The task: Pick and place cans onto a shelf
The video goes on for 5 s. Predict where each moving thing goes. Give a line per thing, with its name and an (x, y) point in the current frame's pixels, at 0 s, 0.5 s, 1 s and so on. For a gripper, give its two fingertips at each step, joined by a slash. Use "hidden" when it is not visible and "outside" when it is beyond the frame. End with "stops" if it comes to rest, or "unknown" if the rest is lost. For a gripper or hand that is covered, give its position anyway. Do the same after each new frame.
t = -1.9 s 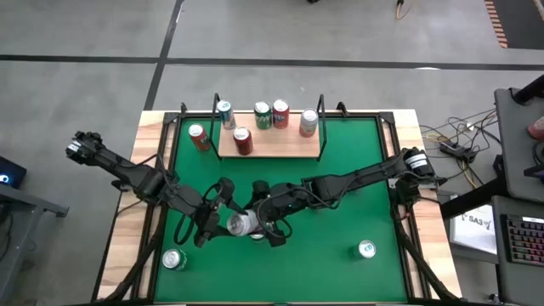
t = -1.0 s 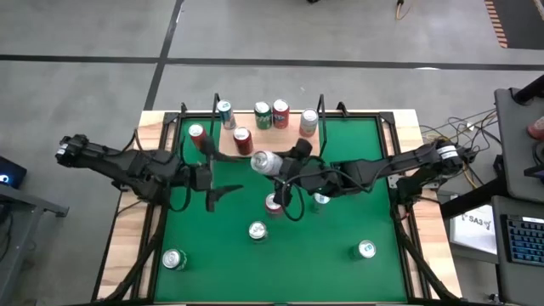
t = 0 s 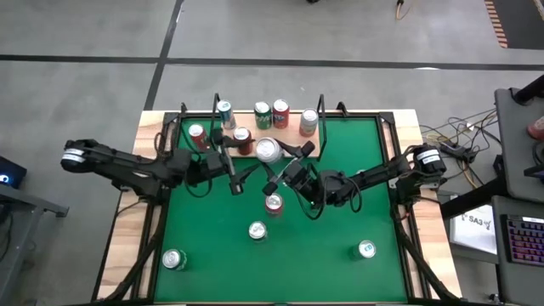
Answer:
silver soda can: (269, 150) (271, 149) (271, 147) (270, 148) (269, 149) (269, 149) (267, 150) (239, 178) (246, 196) (263, 185) (266, 178)
robot's left gripper: (255, 141)/(262, 161) (263, 140)/(269, 160) (263, 138)/(270, 158) (262, 136)/(270, 159) (264, 135)/(272, 161) (268, 135)/(276, 157) (265, 136)/(272, 155) (241, 169)/(235, 192) (252, 184)/(243, 205) (268, 175)/(261, 196) (272, 171)/(265, 196)
robot's right gripper: (259, 154)/(273, 140) (261, 151)/(275, 138) (261, 151)/(275, 137) (260, 152)/(274, 138) (260, 152)/(274, 138) (260, 151)/(274, 138) (258, 156)/(276, 138) (265, 178)/(277, 154) (264, 202)/(265, 174) (264, 198)/(267, 171) (265, 189)/(268, 170)

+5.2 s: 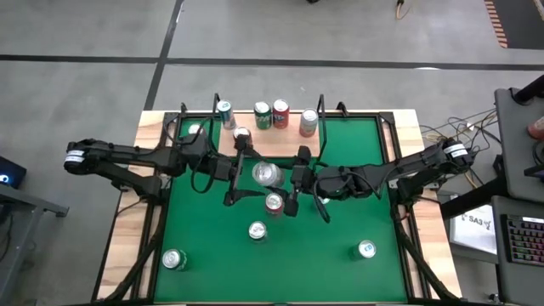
silver soda can: (268, 175) (285, 147) (303, 139) (306, 142) (308, 144) (309, 145) (309, 145) (309, 145) (306, 144) (300, 143) (301, 143)
robot's left gripper: (271, 164)/(264, 193) (243, 139)/(244, 171) (245, 140)/(247, 169) (275, 134)/(276, 160) (297, 128)/(296, 151) (303, 128)/(302, 151) (311, 129)/(309, 151) (311, 132)/(310, 148) (306, 128)/(305, 143) (303, 130)/(302, 146) (305, 134)/(305, 148)
robot's right gripper: (266, 183)/(271, 165) (278, 150)/(290, 139) (295, 143)/(309, 137) (302, 147)/(317, 141) (302, 148)/(317, 142) (301, 148)/(316, 141) (301, 148)/(316, 141) (301, 148)/(316, 141) (299, 148)/(319, 140) (296, 149)/(316, 138) (294, 148)/(314, 135)

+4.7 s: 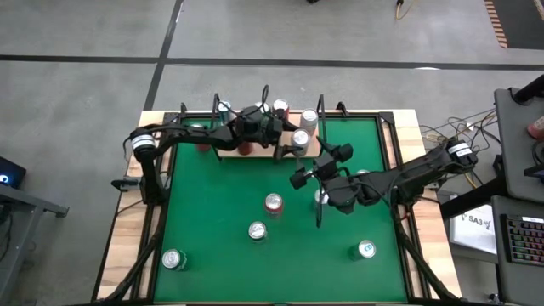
robot's left gripper: (303, 132)/(303, 147) (304, 133)/(305, 147) (306, 132)/(308, 146) (306, 130)/(310, 144) (305, 130)/(311, 143) (305, 132)/(311, 145) (304, 132)/(311, 145) (305, 133)/(312, 146) (304, 129)/(312, 145) (303, 124)/(311, 140) (285, 124)/(290, 141)
robot's right gripper: (295, 149)/(315, 137) (294, 148)/(314, 135) (294, 148)/(314, 135) (294, 148)/(314, 135) (295, 149)/(314, 136) (295, 149)/(314, 136) (295, 149)/(314, 136) (295, 149)/(314, 136) (295, 149)/(314, 136) (294, 149)/(314, 136) (300, 139)/(312, 131)

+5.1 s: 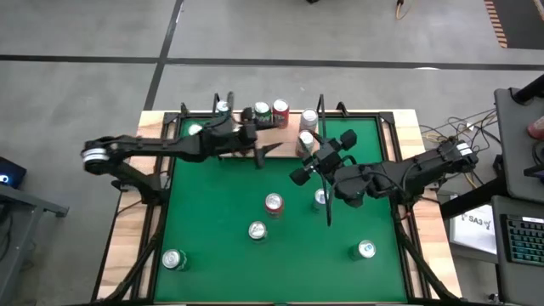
robot's left gripper: (278, 128)/(281, 142) (261, 148)/(262, 149) (265, 146)/(265, 146) stops
robot's right gripper: (299, 137)/(306, 131) (289, 128)/(289, 128) (308, 129)/(308, 129) (302, 131)/(302, 131) (302, 132)/(302, 131) (306, 129)/(306, 129) (310, 129)/(310, 129) (311, 126)/(311, 126) (305, 112)/(305, 112) (305, 113)/(305, 113) (305, 117)/(305, 117)

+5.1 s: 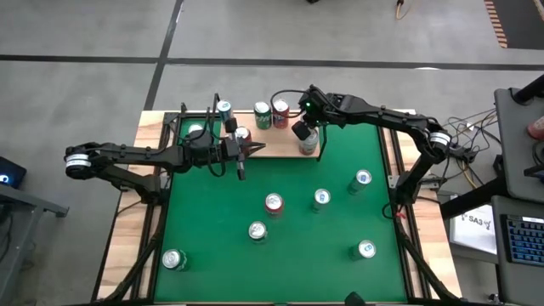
robot's left gripper: (265, 144)/(265, 144) (265, 144)/(265, 144) (265, 144)/(265, 144) (265, 144)/(265, 144) (265, 144)/(265, 144) (265, 144)/(265, 144) (265, 145)/(265, 145) (260, 159)/(260, 159) (241, 158)/(241, 158) stops
robot's right gripper: (305, 118)/(305, 118) (304, 121)/(304, 121) (304, 118)/(304, 118) (310, 112)/(310, 112) (314, 116)/(314, 116) (313, 116)/(313, 116) (310, 112)/(310, 112) (307, 125)/(307, 125) (300, 169)/(301, 168) (313, 200)/(324, 190) (313, 205)/(328, 191)

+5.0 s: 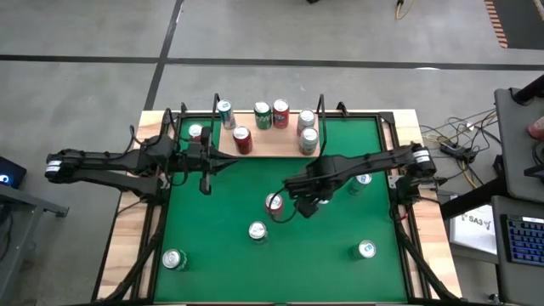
slim blue can: (320, 201) (320, 201) (319, 201) hidden (290, 162) (266, 145) (255, 144) (256, 144) (256, 145) (255, 147) (253, 148)
robot's left gripper: (238, 159)/(238, 159) (238, 159)/(238, 159) (238, 159)/(238, 159) (238, 159)/(238, 159) (238, 158)/(238, 158) (246, 161)/(246, 164) (247, 137)/(253, 152) (256, 137)/(262, 153) (262, 137)/(269, 152) stops
robot's right gripper: (313, 205)/(328, 191) (316, 205)/(330, 190) (317, 202)/(326, 192) (316, 193)/(326, 183) (297, 159)/(307, 148) (270, 150)/(278, 137) (266, 146)/(273, 134) (264, 148)/(272, 135) (265, 148)/(272, 135) (261, 146)/(269, 134) (260, 148)/(268, 136)

